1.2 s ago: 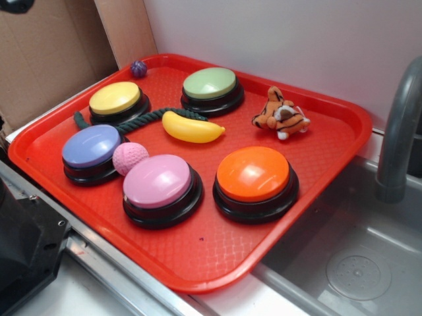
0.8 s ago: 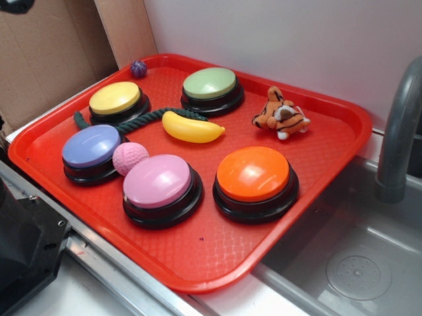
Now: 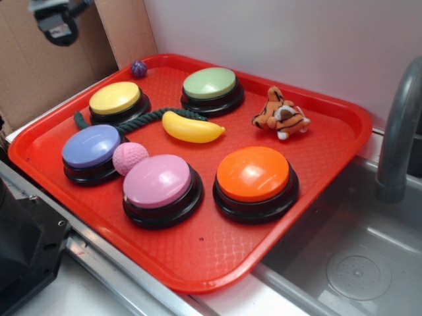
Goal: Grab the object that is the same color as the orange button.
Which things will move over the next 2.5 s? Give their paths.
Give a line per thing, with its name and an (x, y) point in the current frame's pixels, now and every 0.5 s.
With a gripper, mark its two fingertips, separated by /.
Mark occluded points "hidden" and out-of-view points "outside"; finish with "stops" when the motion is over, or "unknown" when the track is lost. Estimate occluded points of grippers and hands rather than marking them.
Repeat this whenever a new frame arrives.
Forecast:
robot's right gripper: outside/(83, 36) (183, 14)/(164, 54) (259, 61)/(234, 98) (292, 88)/(266, 121) (302, 109)/(277, 137) (294, 116)/(278, 135)

